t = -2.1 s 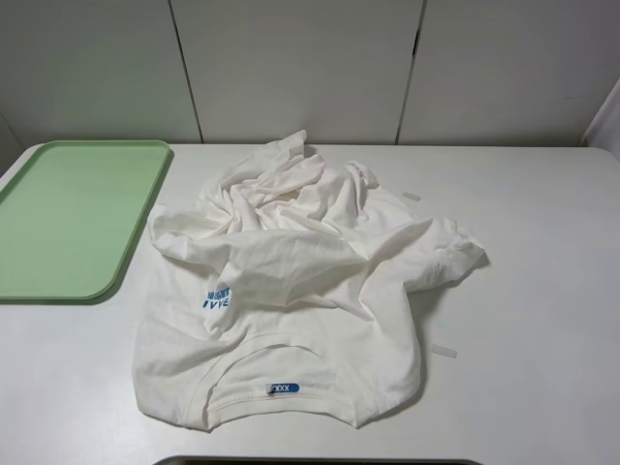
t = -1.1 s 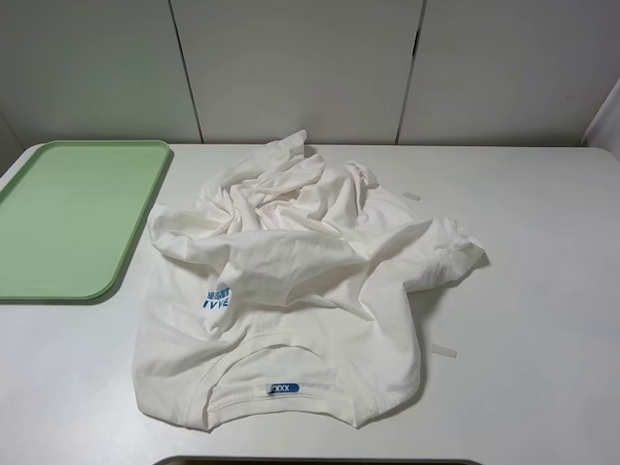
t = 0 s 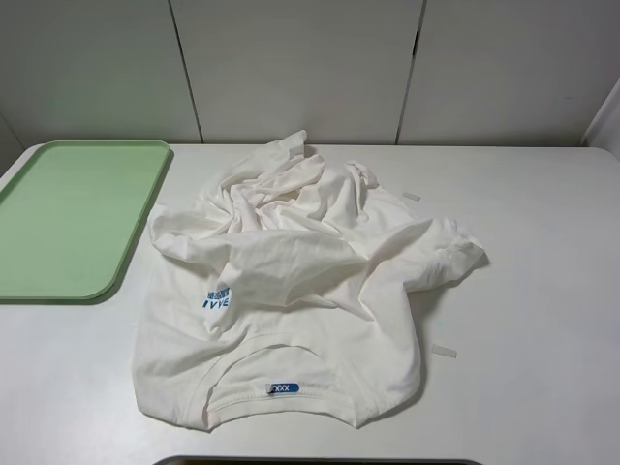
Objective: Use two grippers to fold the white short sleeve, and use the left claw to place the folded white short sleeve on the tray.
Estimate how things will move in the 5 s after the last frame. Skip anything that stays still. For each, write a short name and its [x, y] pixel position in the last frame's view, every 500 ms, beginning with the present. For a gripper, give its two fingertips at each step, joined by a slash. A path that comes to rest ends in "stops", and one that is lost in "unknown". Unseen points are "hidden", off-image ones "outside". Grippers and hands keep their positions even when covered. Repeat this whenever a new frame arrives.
left gripper: outside outside [7, 191]/[9, 185] [88, 245]/[90, 240] [98, 261]/[101, 256] [92, 267]/[95, 263] stops
right gripper: outside outside [593, 152]/[591, 146] [480, 158]/[478, 152] [441, 184]/[441, 173] [422, 216]/[423, 197] [409, 240]/[411, 217] [406, 251]/[407, 228] [403, 258]/[403, 237] [403, 252]/[404, 237] [415, 243]/[415, 236]

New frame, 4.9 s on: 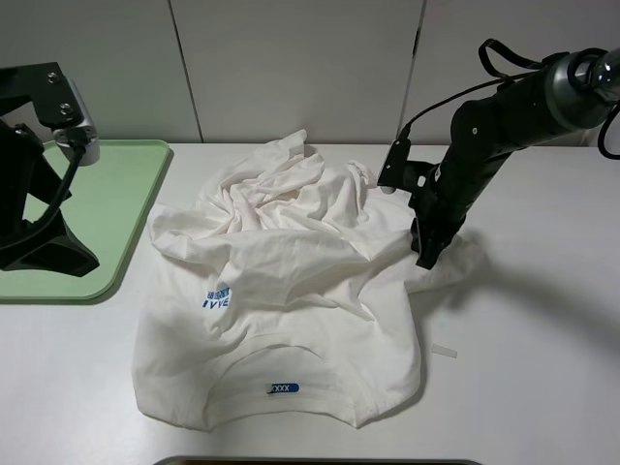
white short-sleeve shirt: [294, 286] [294, 286] [294, 286] [294, 286] [294, 286] [294, 286] [299, 272] [310, 223] [321, 105] [293, 134] [302, 201]
left gripper: [88, 271]/[91, 266] [97, 267]/[103, 250] [106, 264]/[114, 235] [115, 260]/[125, 219] [157, 273]/[164, 232] [175, 269]/[178, 247] [167, 231]/[169, 225] [143, 154]/[145, 148] [77, 14]/[80, 7] outside [146, 133]/[148, 127]
right gripper: [415, 243]/[415, 236] [415, 242]/[415, 236] [415, 241]/[415, 235] [415, 240]/[415, 234] [415, 240]/[415, 234] [415, 240]/[415, 234] [431, 208]/[431, 203] [473, 131]/[473, 127] [554, 0]/[554, 0] outside [453, 85]/[452, 79]

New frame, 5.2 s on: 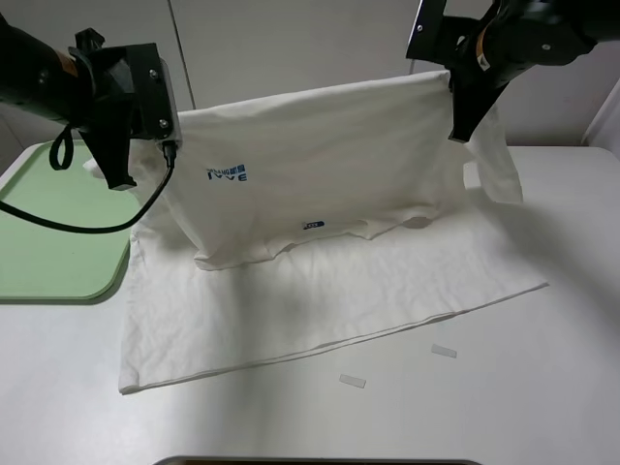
white short-sleeve shirt: [306, 228] [303, 228] [304, 245] [306, 275] [310, 283] [313, 290] [311, 300] [306, 310] [305, 312] [303, 315] [300, 318]
left gripper: [146, 133]/[148, 127] [142, 127]/[144, 121] [137, 170]/[139, 164] [145, 237]/[148, 232] [149, 273]/[152, 267] [150, 288]/[153, 282] [150, 300]/[153, 294] [151, 312]/[154, 306] [153, 318]/[157, 311] [154, 330]/[159, 321] [155, 342]/[161, 330]
right gripper: [453, 85]/[452, 79] [449, 90]/[448, 84] [456, 127]/[455, 121] [463, 189]/[462, 183] [479, 205]/[478, 199] [494, 209]/[493, 203] [495, 209]/[494, 203] [482, 214]/[481, 209] [483, 227]/[481, 221] [488, 250]/[486, 243] [494, 273]/[490, 264]

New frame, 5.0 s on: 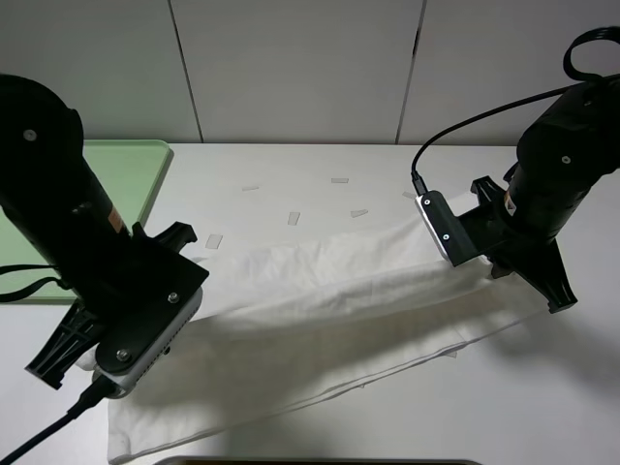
left gripper: [155, 342]/[161, 330] [157, 363]/[184, 316] [153, 343]/[196, 282] [141, 264]/[191, 216] [63, 186]/[140, 134] outside outside outside outside outside outside
right gripper: [494, 273]/[490, 264] [506, 296]/[488, 255] [514, 287]/[488, 224] [514, 229]/[494, 159] [563, 177]/[529, 123] [610, 158]/[554, 114] [599, 154]/[547, 113] [572, 144]/[541, 117] [545, 133]/[534, 120] [517, 132]/[512, 124] [494, 158]/[490, 150]

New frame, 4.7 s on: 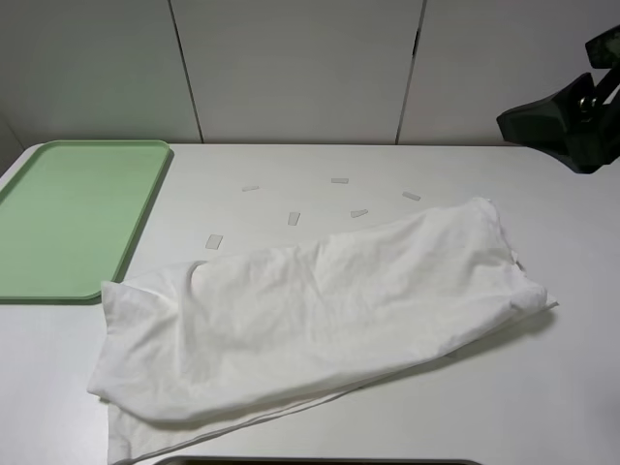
right gripper: [504, 133]/[500, 125] [486, 177]/[482, 170] [467, 222]/[464, 215] [433, 237]/[430, 231] [448, 238]/[445, 232] [456, 257]/[453, 251] [451, 268]/[448, 262] [445, 277]/[442, 271] [456, 281]/[452, 272] [475, 284]/[473, 262] [477, 289]/[480, 258]

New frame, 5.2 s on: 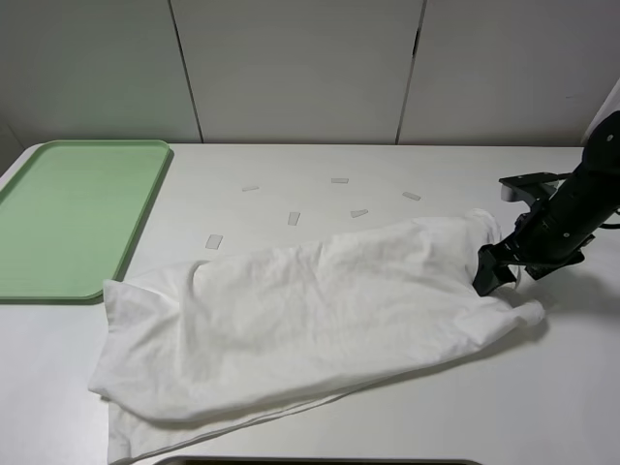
white short-sleeve shirt: [299, 321] [304, 320] [319, 320] [346, 314] [389, 300] [392, 292] [379, 298] [356, 311] [338, 321] stops
right gripper: [479, 291]/[483, 256] [481, 284]/[480, 262] [498, 284]/[497, 269] [520, 269]/[519, 260] [551, 236]/[550, 230] [551, 219]/[550, 212] [520, 217]/[518, 210] [472, 244]/[470, 237] [429, 271]/[425, 261] [410, 281]/[398, 259] [392, 291]/[372, 257]

